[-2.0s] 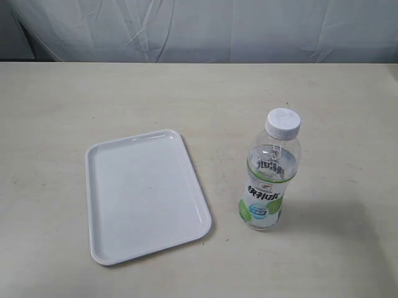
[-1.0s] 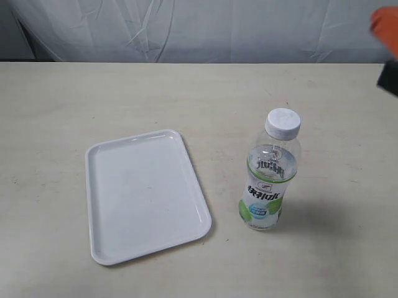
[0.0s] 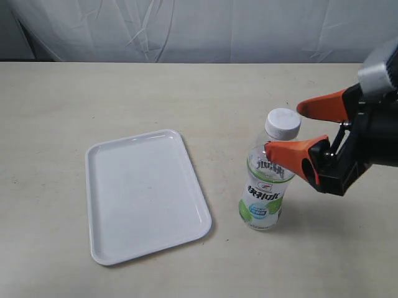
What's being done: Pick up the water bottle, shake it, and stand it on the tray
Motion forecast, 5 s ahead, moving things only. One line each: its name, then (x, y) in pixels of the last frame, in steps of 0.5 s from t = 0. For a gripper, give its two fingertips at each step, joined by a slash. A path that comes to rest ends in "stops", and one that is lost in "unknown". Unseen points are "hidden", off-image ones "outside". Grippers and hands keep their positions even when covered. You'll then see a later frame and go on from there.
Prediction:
clear water bottle with white cap: (270, 171) (271, 169) (263, 145) (233, 133) (190, 139) (148, 145) (118, 119) (108, 96) (108, 96) (163, 94) (202, 106)
black gripper with orange fingers: (266, 150)/(298, 109) (251, 166)/(277, 133) (237, 151)/(261, 120) (204, 141)/(229, 108) (159, 148)/(184, 115) (114, 156)/(139, 121) (70, 127)/(112, 82) (61, 107)/(104, 62) (68, 95)/(112, 65) (132, 91)/(162, 77) (173, 99)/(200, 89)

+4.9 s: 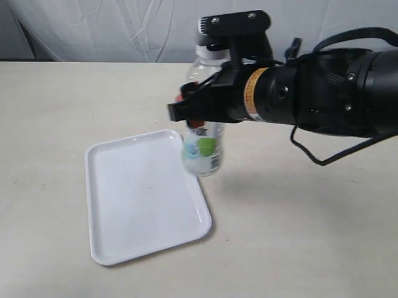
clear water bottle with white cap: (206, 107) (185, 102) (162, 114) (149, 148) (146, 159) stops
black gripper with orange fingers: (177, 99)/(204, 89) (154, 99)/(183, 86) (131, 116)/(161, 98) (120, 152)/(147, 131) (116, 164)/(144, 138) (122, 152)/(158, 116) (187, 88)/(211, 63) (252, 24)/(265, 9) (323, 84)/(330, 76) outside outside

